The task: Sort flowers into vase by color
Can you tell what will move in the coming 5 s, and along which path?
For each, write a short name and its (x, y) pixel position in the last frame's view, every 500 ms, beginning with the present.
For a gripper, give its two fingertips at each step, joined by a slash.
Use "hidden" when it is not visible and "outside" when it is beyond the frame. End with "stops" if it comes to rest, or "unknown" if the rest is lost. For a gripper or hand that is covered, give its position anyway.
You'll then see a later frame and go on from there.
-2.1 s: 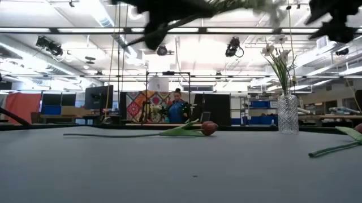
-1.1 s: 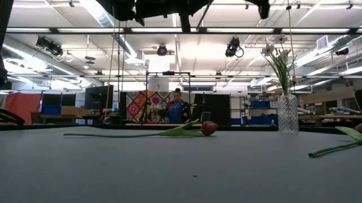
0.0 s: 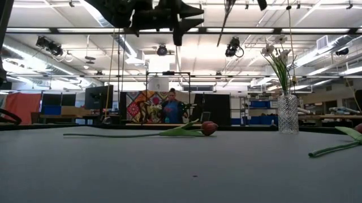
white flower sprig: (227, 8) (283, 18) (289, 27) (293, 37) (286, 48) (286, 57) (290, 63) (291, 63) (291, 61) stops
robot's left gripper: (204, 19)/(204, 11) (195, 37)/(198, 27) (194, 43)/(198, 33) (194, 47)/(198, 37) (193, 50)/(197, 41) (191, 56)/(196, 47) (191, 56)/(196, 47) (192, 56)/(196, 47) (188, 69)/(192, 60) (173, 88)/(173, 81) (161, 118)/(163, 114)
robot's right gripper: outside/(226, 0) (283, 24)/(284, 24) (299, 31)/(300, 32) (289, 43)/(289, 43) (281, 52)/(288, 54) (284, 42)/(297, 46) (285, 46)/(289, 47) (278, 57)/(279, 57) (278, 28)/(290, 36) outside/(287, 12) outside/(282, 5)

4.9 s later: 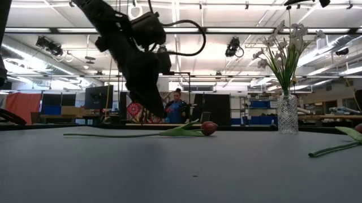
red tulip: (164, 131) (164, 131) (176, 91) (195, 24) (195, 9) (190, 8) (189, 12) (206, 9) (207, 3) hidden (281, 11)
robot's left gripper: (160, 115)/(162, 111) (160, 133)/(163, 131) (163, 141)/(164, 141) (213, 31)/(214, 30) outside outside outside outside outside outside (217, 15)/(221, 2)
robot's right gripper: outside/(283, 6) outside/(278, 1) outside outside outside outside outside outside outside outside (278, 1)/(278, 1)

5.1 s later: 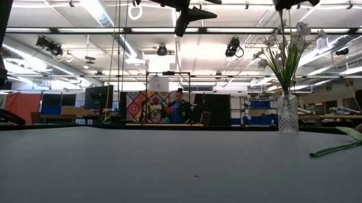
red tulip: (281, 11) (282, 16) (283, 21) (284, 26) (280, 38) (281, 48) (281, 50) (282, 54) (282, 51) stops
robot's left gripper: (217, 16)/(221, 3) (215, 19)/(220, 7) (212, 24)/(217, 13) (211, 27)/(215, 16) (211, 27)/(215, 16) (211, 27)/(215, 16) (210, 27)/(215, 17) (209, 31)/(214, 21) (205, 37)/(211, 28) (254, 50)/(260, 38) (304, 96)/(320, 87)
robot's right gripper: (277, 9)/(277, 9) (280, 23)/(281, 23) (278, 33)/(279, 33) (281, 27)/(281, 27) (276, 36)/(276, 37) (277, 41)/(279, 42) (276, 46)/(277, 46) (277, 55)/(279, 56) (285, 41)/(293, 46) outside/(299, 1) outside

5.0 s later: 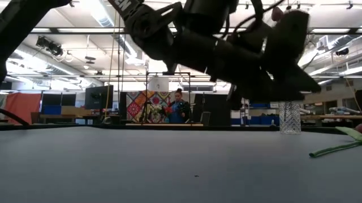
red tulip: (346, 141) (346, 142) (340, 145) hidden hidden hidden (256, 131) (255, 131) (255, 131) (251, 131) (233, 89)
robot's left gripper: (304, 96)/(320, 87) (336, 141)/outside (317, 179)/(320, 180) (266, 104)/(266, 104) outside outside outside (218, 48)/(219, 45) (220, 121)/(221, 120) (213, 138)/(214, 138) (221, 96)/(221, 96)
robot's right gripper: outside outside/(293, 4) outside outside outside outside outside outside outside stops

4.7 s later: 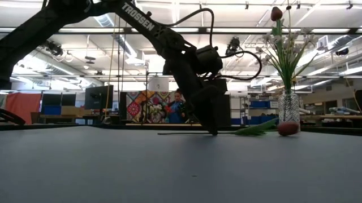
white flower sprig: (289, 63) (289, 63) (289, 63) (289, 63) (289, 63) (289, 63) (289, 63) (289, 63) (289, 63) (270, 72) (263, 74)
red tulip: (282, 51) (282, 51) (282, 51) (282, 51) (282, 51) (282, 51) (282, 51) (282, 51) (282, 51) (263, 65) (255, 71)
red tulip: (249, 130) (222, 61) (212, 13) (230, 4) (255, 7) (279, 9) (300, 21) (317, 23) (298, 34) (295, 39) (296, 42)
white flower sprig: (278, 69) (278, 69) (278, 69) (278, 69) (278, 69) (278, 69) (278, 69) (278, 69) (278, 69) (264, 77) (260, 78)
robot's left gripper: (213, 137)/(213, 137) (223, 41)/(223, 41) outside outside outside (235, 6)/outside (227, 31)/(230, 20) (226, 48)/(230, 39) (229, 81)/(233, 75) stops
robot's right gripper: outside outside outside outside outside outside (295, 22)/(295, 23) (315, 22)/(316, 23) (296, 34)/(296, 35) (293, 44)/(293, 44) (293, 46)/(294, 46)

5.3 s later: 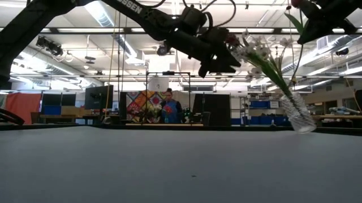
white flower sprig: (268, 69) (287, 61) (310, 57) (301, 60) (296, 62) stops
red tulip: (260, 67) (281, 50) (308, 46) (302, 48) (299, 50) (297, 50) (297, 51) (298, 54) (298, 58) stops
red tulip: (299, 41) (310, 46) (312, 48) (307, 47) (303, 45) (302, 45) stops
cut glass vase: (298, 112) (303, 112) (306, 112) (305, 112) (304, 112) stops
white flower sprig: (266, 73) (284, 64) (302, 60) (293, 63) (289, 64) stops
robot's left gripper: (234, 72)/(239, 67) (237, 64)/(242, 58) (237, 61)/(243, 55) (236, 64)/(242, 58) (235, 67)/(241, 61) (233, 68)/(238, 62) (232, 69)/(238, 63) (230, 70)/(236, 64) (230, 72)/(235, 66) (214, 53)/(218, 47) (203, 9)/(204, 4)
robot's right gripper: (299, 44)/(299, 44) (310, 49)/(311, 49) (315, 49)/(316, 49) (303, 51)/(304, 51) (299, 56)/(300, 56) (297, 61)/(298, 61) (295, 60)/(301, 61) (292, 49)/(304, 55) (296, 25)/(310, 31) outside outside

